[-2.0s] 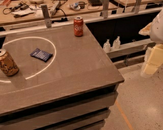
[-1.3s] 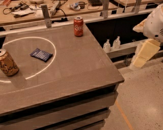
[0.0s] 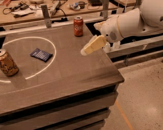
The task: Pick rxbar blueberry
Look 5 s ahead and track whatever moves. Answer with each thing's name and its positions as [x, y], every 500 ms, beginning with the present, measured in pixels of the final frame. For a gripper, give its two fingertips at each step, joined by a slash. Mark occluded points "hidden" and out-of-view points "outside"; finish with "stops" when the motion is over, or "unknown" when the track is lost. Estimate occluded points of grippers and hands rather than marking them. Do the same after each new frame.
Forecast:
robot gripper: [83, 53]/[95, 25] [78, 57]/[91, 30] [74, 61]/[87, 34] [62, 66]/[74, 38] [54, 68]/[64, 40] [47, 68]/[59, 41] [41, 67]/[54, 41] [39, 66]/[51, 42] [37, 65]/[48, 44] [35, 63]/[45, 46] [36, 59]/[41, 51]

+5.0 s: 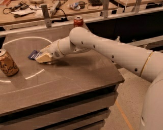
blue RXBAR snack bar: [39, 56] [38, 57] [41, 49] [46, 53] [48, 55] stops
robot gripper: [36, 59]/[41, 51] [37, 52]/[38, 50] [39, 43]/[39, 42] [42, 39]/[42, 37] [44, 38]/[44, 36] [46, 40]/[47, 38] [49, 45]/[49, 43] [49, 54]/[51, 42] [51, 62]/[55, 38] [50, 62]/[54, 42] [49, 63]/[52, 45]

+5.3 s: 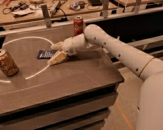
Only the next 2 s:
blue RXBAR snack bar: [48, 55] [48, 54] [47, 49] [47, 43] [47, 39]
robot gripper: [48, 63]/[51, 47] [48, 59]/[50, 48] [48, 53]/[50, 44] [48, 48]/[50, 37] [48, 44]/[48, 32]

